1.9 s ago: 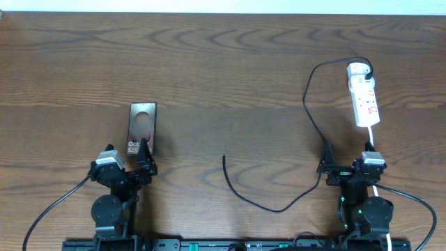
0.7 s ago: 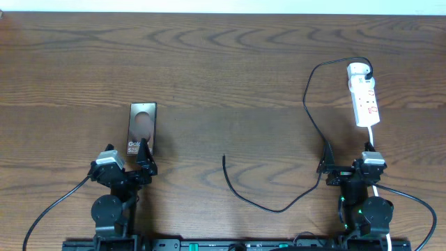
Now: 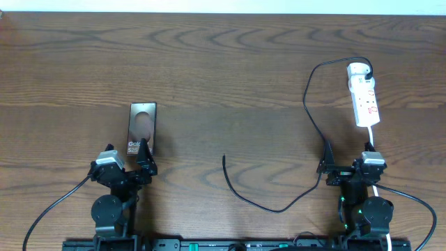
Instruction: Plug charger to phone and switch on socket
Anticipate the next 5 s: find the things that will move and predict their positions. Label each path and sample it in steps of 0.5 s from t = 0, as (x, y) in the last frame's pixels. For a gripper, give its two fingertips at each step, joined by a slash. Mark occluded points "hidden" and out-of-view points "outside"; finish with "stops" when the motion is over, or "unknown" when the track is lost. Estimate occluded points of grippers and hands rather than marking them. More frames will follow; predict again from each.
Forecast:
robot's left gripper: (114, 145)/(144, 141) (114, 145)/(144, 140) (97, 112)/(133, 106) (122, 92)/(137, 90) (121, 106)/(154, 103) (127, 123)/(159, 121) (130, 129)/(161, 127) (130, 125)/(161, 124) (129, 123)/(160, 124) (128, 128)/(158, 128) (129, 130)/(159, 130)

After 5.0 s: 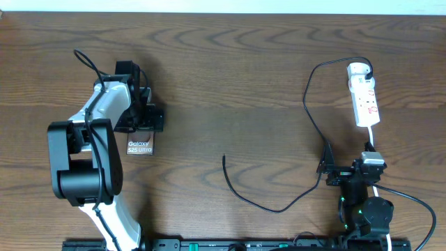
Galaxy smartphone: (141, 128) (141, 128) (141, 128) (141, 128) (141, 128) (142, 128) (142, 128) (142, 128) (142, 128) (153, 97) (155, 83)
robot's left gripper: (129, 130)/(159, 130) (129, 130)/(159, 130) (129, 130)/(159, 130) (129, 129)/(159, 130) (130, 129)/(159, 130) (132, 129)/(156, 130) (133, 129)/(155, 130) (133, 129)/(155, 130) (133, 128)/(155, 129) (143, 96)/(165, 95) (155, 91)/(163, 69)

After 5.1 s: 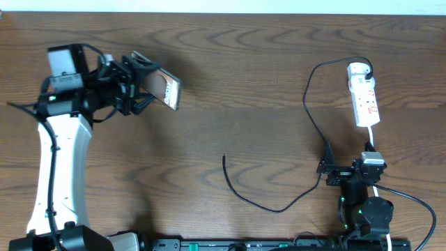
Galaxy smartphone: (155, 81) (152, 77) (152, 91) (153, 104) (153, 118) (153, 119) (155, 114) (155, 113) (165, 108) (171, 104) (180, 105)
robot's left gripper: (154, 90)/(158, 66) (155, 88)/(147, 59) (156, 89)/(148, 59) (156, 105)/(157, 77) (146, 128)/(153, 104) (147, 128)/(155, 105) (149, 122)/(156, 99) (149, 122)/(156, 99) (162, 117)/(167, 94) (169, 114)/(172, 90) (180, 116)/(184, 92)
robot's right gripper: (328, 141)/(366, 143) (328, 141)/(366, 143) (328, 141)/(366, 143) (328, 141)/(366, 143) (329, 141)/(367, 143) (326, 139)/(363, 140) (319, 116)/(354, 112) (273, 68)/(280, 68) (207, 93)/(211, 97) (187, 100)/(196, 106) (186, 103)/(191, 106)

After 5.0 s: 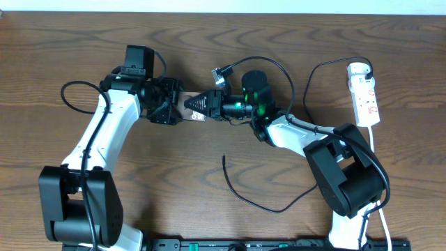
Galaxy smartphone: (180, 105) (183, 106) (188, 100) (232, 56) (236, 33) (201, 56) (193, 65) (192, 67) (192, 72) stops
robot's left gripper: (180, 116)/(184, 92) (182, 117)/(186, 93) (182, 114)/(187, 90) (186, 69)/(196, 47) (188, 44)/(193, 34) (185, 55)/(185, 41) (184, 54)/(184, 48) (186, 61)/(186, 56) (185, 64)/(185, 58) (179, 62)/(180, 59) (179, 60)/(179, 59)
robot's right gripper: (186, 103)/(191, 106) (192, 107)/(192, 107) (194, 103)/(194, 103) (241, 59)/(241, 59) (246, 41)/(246, 41) (208, 62)/(208, 62) (201, 70)/(201, 70) (201, 74)/(201, 74) (201, 76)/(201, 76) stops

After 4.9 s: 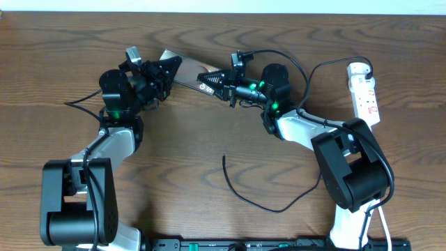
Galaxy smartphone: (190, 72) (190, 75) (167, 70) (121, 87) (102, 96) stops
robot's left gripper: (179, 60)/(179, 59) (178, 60)/(179, 59) (154, 58)/(154, 57) (105, 74)/(105, 73) (92, 80)/(91, 79) stops
robot's right gripper: (200, 79)/(200, 79) (197, 75)/(199, 87) (201, 71)/(206, 86) (208, 89)/(224, 103) (215, 138)/(246, 137) (208, 163)/(238, 158) (221, 165)/(238, 163) (221, 165)/(237, 164) stops

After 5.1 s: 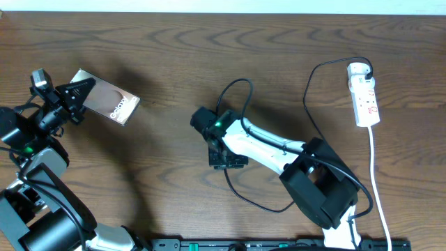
Galaxy smartphone: (104, 97) (104, 97) (104, 97) (104, 97) (124, 99) (132, 99) (144, 99) (149, 100) (152, 100) (153, 100) (157, 100)
black charger cable: (323, 139) (324, 139) (324, 139) (312, 137) (308, 139) (306, 139) (305, 137) stops
robot's left gripper: (93, 81)/(93, 81) (93, 81)/(93, 81) (93, 81)/(93, 81) (93, 81)/(93, 81) (117, 81)/(117, 81) (126, 81)/(126, 81) (137, 81)/(137, 81) (146, 81)/(145, 81) (147, 81)/(147, 81) (150, 81)/(149, 81) (152, 82)/(152, 81)
robot's right gripper: (224, 164)/(234, 163) (229, 163)/(230, 163) (229, 163)/(229, 163) (199, 132)/(199, 132) (189, 160)/(189, 160) (187, 156)/(187, 156) (184, 147)/(184, 147) (184, 145)/(184, 145) (184, 139)/(184, 139) stops

